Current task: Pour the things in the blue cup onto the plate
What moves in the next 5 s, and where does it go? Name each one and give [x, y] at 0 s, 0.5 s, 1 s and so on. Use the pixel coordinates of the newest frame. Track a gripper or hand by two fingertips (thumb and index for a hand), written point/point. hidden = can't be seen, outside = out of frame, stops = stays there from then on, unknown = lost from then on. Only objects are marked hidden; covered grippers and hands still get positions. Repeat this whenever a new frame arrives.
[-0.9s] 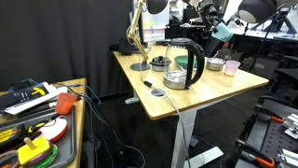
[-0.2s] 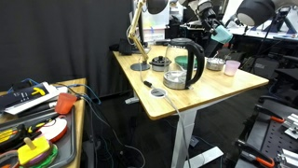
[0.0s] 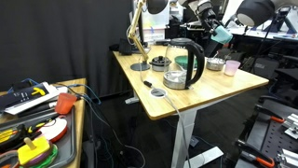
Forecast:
light blue plastic cup: [222, 35] [219, 30] stops
human hand: outside outside outside outside outside outside [191, 21]/[189, 33] [208, 22]/[204, 30] [214, 26]/[210, 31] [212, 30]/[209, 34] [214, 31]/[211, 36]
gripper: [216, 35]/[225, 35] [214, 30]/[222, 29] [213, 30]/[221, 29] [212, 32]/[219, 31] stops

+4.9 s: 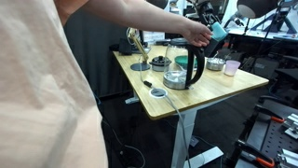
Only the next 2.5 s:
light blue plastic cup: [217, 31] [217, 31] [217, 32] [219, 32] [228, 34] [232, 35]
human hand: [212, 34]/[210, 38] [217, 25]/[212, 32] [220, 23]/[215, 29] [222, 21]/[219, 28] [229, 20]/[230, 27] [232, 20]/[235, 27]

